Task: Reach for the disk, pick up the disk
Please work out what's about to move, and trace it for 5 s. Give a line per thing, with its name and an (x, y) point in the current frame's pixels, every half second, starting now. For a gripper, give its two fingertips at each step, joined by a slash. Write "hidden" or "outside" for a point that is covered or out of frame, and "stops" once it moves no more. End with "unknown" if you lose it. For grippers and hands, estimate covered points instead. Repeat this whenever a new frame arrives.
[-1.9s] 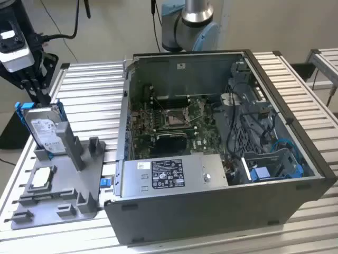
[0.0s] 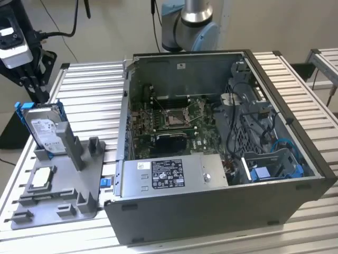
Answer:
black robot gripper: (42, 102)/(46, 101) (36, 101)/(40, 100) (30, 100)/(34, 99) (23, 99)/(26, 98) (22, 99)/(26, 98) stops

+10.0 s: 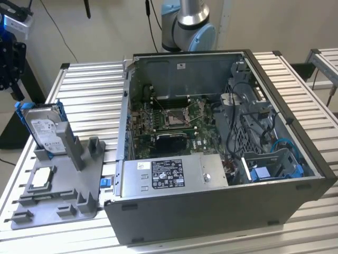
black robot gripper: (19, 101)/(22, 99) (19, 101)/(22, 99) (19, 101)/(22, 99) (19, 102)/(23, 100) (17, 104)/(24, 98) (14, 107)/(26, 94) (14, 107)/(26, 94) (14, 109)/(26, 93) (15, 112)/(29, 95) (19, 114)/(32, 98) (22, 116)/(34, 100)

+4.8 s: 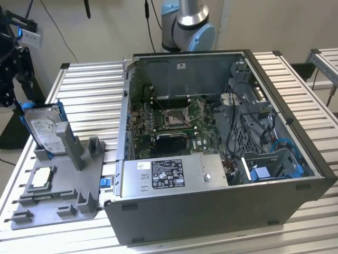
black robot gripper: (21, 115)/(33, 99) (23, 118)/(35, 102) (26, 121)/(37, 104) (28, 123)/(39, 107) (30, 126)/(41, 110) (32, 129)/(42, 112) (33, 130)/(43, 113) (34, 131)/(44, 114) (34, 132)/(44, 115) stops

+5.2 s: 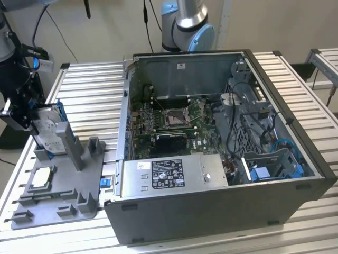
black robot gripper: (36, 135)/(46, 117) (37, 135)/(45, 119) (38, 134)/(45, 120) (38, 134)/(45, 122) stops

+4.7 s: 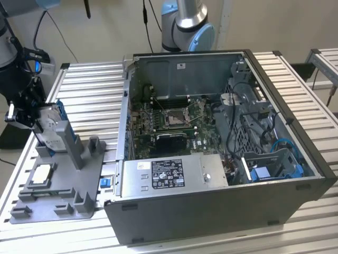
hard disk in blue caddy: (48, 129) (48, 128) (48, 128) (47, 125) (46, 123) (44, 119) (43, 116) (41, 111) (39, 105) (37, 99) (34, 93)
black robot gripper: (40, 133)/(44, 124) (39, 132)/(44, 124) (39, 131)/(43, 123) (38, 129)/(42, 120) (36, 126)/(40, 117) (34, 123)/(38, 114) (32, 119)/(36, 111) (29, 115)/(34, 106) (26, 109)/(31, 101) (22, 103)/(27, 94) (18, 95)/(23, 88)

